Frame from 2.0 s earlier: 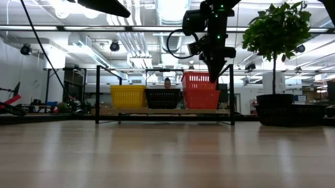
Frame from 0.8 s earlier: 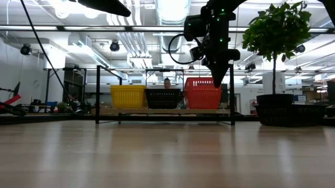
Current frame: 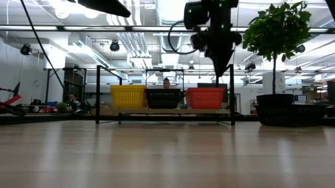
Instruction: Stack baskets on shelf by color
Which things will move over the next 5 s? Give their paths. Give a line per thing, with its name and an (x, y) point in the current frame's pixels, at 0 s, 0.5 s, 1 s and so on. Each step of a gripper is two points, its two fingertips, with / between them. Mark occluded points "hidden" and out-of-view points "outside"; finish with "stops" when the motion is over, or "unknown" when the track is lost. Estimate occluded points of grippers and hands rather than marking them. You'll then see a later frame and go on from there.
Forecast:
black plastic basket: (291, 115) (291, 115) (291, 115) (291, 115) (291, 115) (291, 115) (270, 94) (244, 68) (218, 42) (193, 49) (168, 66)
robot's left gripper: (128, 13)/(127, 13) (128, 13)/(127, 13) (129, 12)/(128, 12) (130, 9)/(129, 9) (130, 10)/(129, 10) (130, 9)/(129, 9) (130, 10)/(129, 10) (130, 10)/(129, 10) (127, 14)/(125, 15) (118, 9)/(117, 8) (118, 7)/(117, 7)
robot's right gripper: (216, 75)/(215, 75) (213, 44)/(212, 45) (242, 53)/(244, 56) (277, 90)/(280, 89) (272, 107)/(276, 104) (272, 119)/(275, 117) (276, 119)/(276, 119) (280, 94)/(280, 94) (244, 30)/(244, 30) (171, 33)/(171, 33) (156, 64)/(156, 64)

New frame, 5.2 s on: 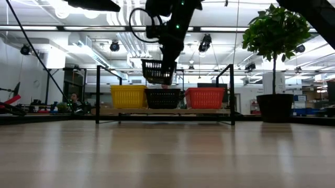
black plastic basket: (159, 72) (162, 74) (163, 80) (163, 86) (163, 92) (163, 95) stops
robot's right gripper: (161, 70)/(161, 70) (165, 73)/(165, 73) (166, 81)/(166, 81) (166, 85)/(166, 85) (165, 82)/(166, 82) (167, 75)/(167, 75) (166, 86)/(166, 86) (169, 88)/(169, 88) (175, 93)/(175, 93) (173, 92)/(173, 92) (176, 68)/(176, 68)

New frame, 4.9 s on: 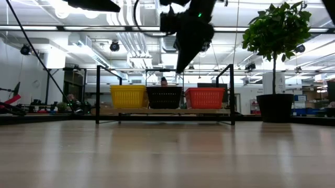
red plastic basket: hidden hidden hidden hidden hidden hidden hidden hidden hidden (147, 22) (190, 41)
robot's left gripper: (118, 8)/(117, 7) (118, 7)/(117, 6) (130, 13)/(131, 11) (121, 15)/(121, 6) outside outside outside outside outside outside (183, 29)/(183, 29)
robot's right gripper: (175, 72)/(175, 72) (162, 57)/(162, 57) (182, 45)/(182, 45) (198, 38)/(198, 38) (199, 38)/(199, 38) (199, 39)/(199, 39) (199, 39)/(199, 39) (206, 43)/(206, 43) (227, 44)/(227, 44) (243, 41)/(243, 41) (246, 39)/(246, 39)

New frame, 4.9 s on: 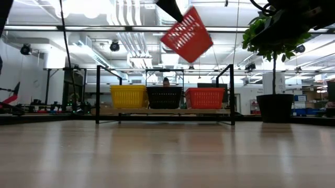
red plastic basket: (188, 36) (197, 62) (199, 68) (201, 74) (203, 78) stops
robot's left gripper: (177, 21)/(177, 21) (191, 50)/(191, 50) (195, 55)/(195, 55) (196, 57)/(196, 57) (195, 57)/(197, 58) (198, 12)/(198, 12) outside outside outside stops
robot's right gripper: (246, 38)/(246, 38) (246, 39)/(246, 39) (246, 39)/(246, 39) (246, 39)/(246, 39) (246, 39)/(246, 39) (240, 29)/(240, 29) (210, 28)/(210, 28) (198, 29)/(198, 29) (196, 51)/(196, 52) (197, 70)/(196, 72) (197, 69)/(197, 69)

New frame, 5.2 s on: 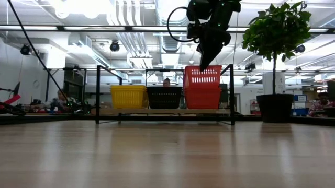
red plastic basket: (202, 78) (200, 73) (199, 78) (201, 84) (203, 96) stops
robot's left gripper: outside outside outside outside outside outside outside outside outside (60, 2)/(58, 1) (65, 11)/(63, 10)
robot's right gripper: (198, 69)/(198, 69) (196, 60)/(196, 60) (193, 69)/(193, 69) (197, 75)/(197, 75) (198, 76)/(198, 76) (186, 70)/(185, 70) (168, 68)/(168, 68) (186, 41)/(186, 41) (220, 34)/(220, 34) (242, 36)/(242, 36) (249, 24)/(249, 24)

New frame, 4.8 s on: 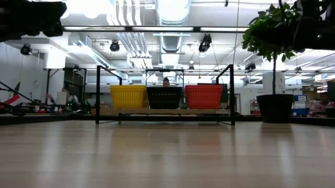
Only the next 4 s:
robot's right gripper: (245, 33)/(245, 33) (256, 18)/(256, 18) (254, 31)/(254, 31) (252, 37)/(252, 37) stops

